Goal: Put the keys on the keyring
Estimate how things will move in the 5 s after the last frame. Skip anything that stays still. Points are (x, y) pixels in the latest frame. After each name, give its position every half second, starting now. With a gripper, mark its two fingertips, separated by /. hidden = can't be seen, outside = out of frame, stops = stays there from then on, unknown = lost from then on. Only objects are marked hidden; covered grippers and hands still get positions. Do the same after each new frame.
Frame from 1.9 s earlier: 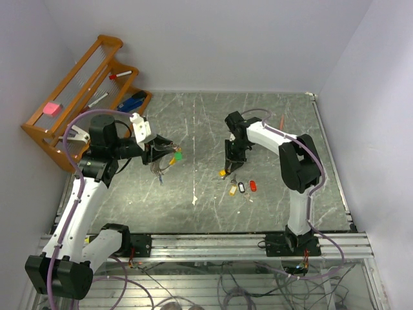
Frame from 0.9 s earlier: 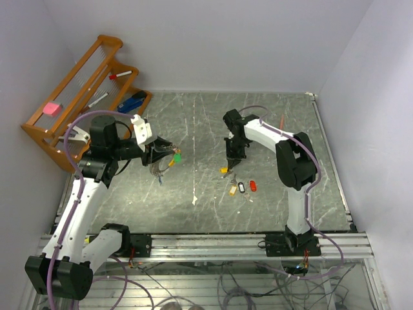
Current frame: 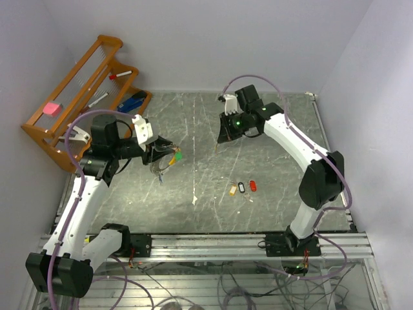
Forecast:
large metal keyring with coloured tags: (165, 161) (165, 156) (165, 156) (167, 157) (168, 157) (168, 156) stops
key with yellow tag: (216, 147) (211, 138) (199, 142) (186, 150) (185, 150) (188, 144) (191, 143) (192, 144) (192, 144) (190, 143) (189, 144)
robot's left gripper: (172, 144)/(174, 150) (172, 139)/(173, 145) (173, 140)/(173, 146) (175, 142)/(176, 149) (176, 141)/(177, 148) stops
robot's right gripper: (218, 142)/(219, 141) (215, 129)/(215, 129) (198, 138)/(198, 137) (186, 146)/(186, 145) (185, 142)/(185, 141) (188, 138)/(188, 138) (191, 134)/(191, 134) (193, 137)/(193, 137) (193, 140)/(193, 139) (192, 136)/(192, 136) (190, 138)/(190, 137)

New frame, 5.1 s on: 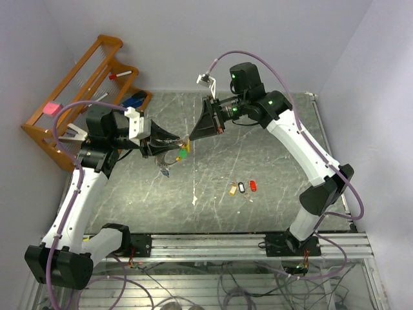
key with yellow tag: (188, 145) (188, 147) (193, 152) (198, 155) (195, 147) (185, 146) stops
robot's right gripper: (189, 138)/(190, 138) (187, 139)/(187, 139) (199, 151)/(199, 150) (203, 157)/(203, 157) (197, 139)/(197, 139) (187, 140)/(187, 140) (183, 138)/(183, 138) stops

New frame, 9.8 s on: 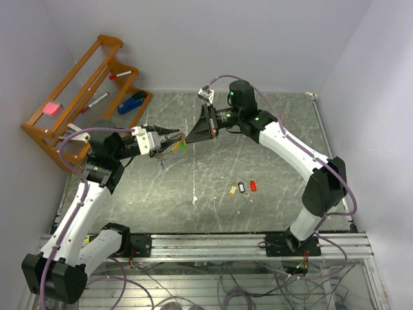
large metal keyring with coloured tags: (168, 147) (168, 147) (168, 145) (170, 142) (171, 142) (172, 144) (175, 145) (176, 145) (176, 145) (177, 143) (177, 140)
key with yellow tag: (185, 147) (185, 147) (185, 143) (185, 136) (185, 139) (187, 144) (189, 146) (190, 147) (190, 147) (190, 145) (190, 143)
robot's left gripper: (178, 130)/(180, 137) (178, 130)/(180, 136) (179, 129)/(181, 136) (177, 124)/(180, 130) (177, 123)/(179, 130) (181, 126)/(183, 133) (184, 127)/(186, 134) (184, 128)/(186, 135) (185, 127)/(186, 134) (185, 125)/(186, 132) (184, 122)/(186, 129)
robot's right gripper: (186, 141)/(186, 141) (185, 141)/(185, 142) (185, 142)/(185, 142) (184, 145)/(184, 146) (204, 121)/(204, 122) (202, 119)/(202, 119) (191, 129)/(192, 128) (194, 124)/(194, 123) (198, 134)/(198, 131) (201, 136)/(200, 132) (201, 136)/(199, 132)

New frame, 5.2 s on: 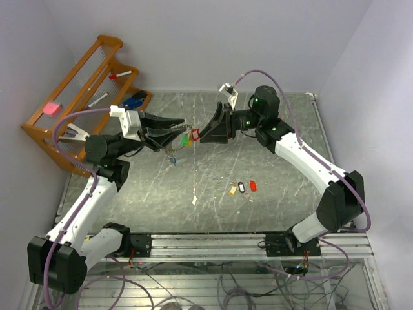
large metal keyring with coloured tags: (177, 139) (176, 137) (175, 136) (174, 135) (175, 137) (179, 140) (183, 143) (186, 145) (187, 148) (184, 149) (178, 156)
key with yellow tag: (190, 141) (188, 138) (186, 136) (184, 138) (186, 140) (191, 143) (189, 171) (188, 166) hidden (183, 160) (183, 160)
robot's left gripper: (184, 120)/(186, 127) (182, 117)/(184, 122) (181, 114)/(183, 120) (179, 111)/(182, 116) (179, 112)/(182, 117) (182, 117)/(184, 123) (184, 120)/(186, 126) (184, 122)/(186, 128) (185, 126)/(187, 132) (185, 134)/(186, 141) (181, 134)/(183, 140)
robot's right gripper: (200, 140)/(199, 136) (190, 142)/(189, 137) (187, 137)/(185, 132) (184, 135)/(184, 134) (186, 137)/(186, 136) (191, 139)/(191, 139) (198, 141)/(197, 141) (200, 143)/(200, 143) (203, 146)/(202, 146) (211, 140)/(209, 140) (219, 131)/(216, 132)

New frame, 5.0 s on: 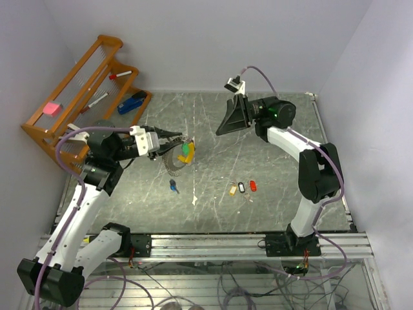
large metal keyring with coloured tags: (177, 156) (176, 140) (171, 135) (167, 135) (176, 176) stops
robot's left gripper: (182, 134)/(183, 140) (176, 119)/(179, 124) (176, 115)/(179, 120) (172, 115)/(175, 120) (173, 118)/(173, 118) (161, 129)/(161, 129) (137, 131)/(141, 132) (127, 132)/(130, 132) stops
robot's right gripper: (219, 131)/(216, 133) (213, 89)/(213, 85) (201, 99)/(218, 90) (192, 108)/(201, 105) (176, 117)/(182, 115) (198, 133)/(206, 131) (174, 148)/(180, 146) (161, 155)/(165, 152) (160, 158)/(162, 156) (163, 160)/(165, 158) (167, 162)/(169, 161)

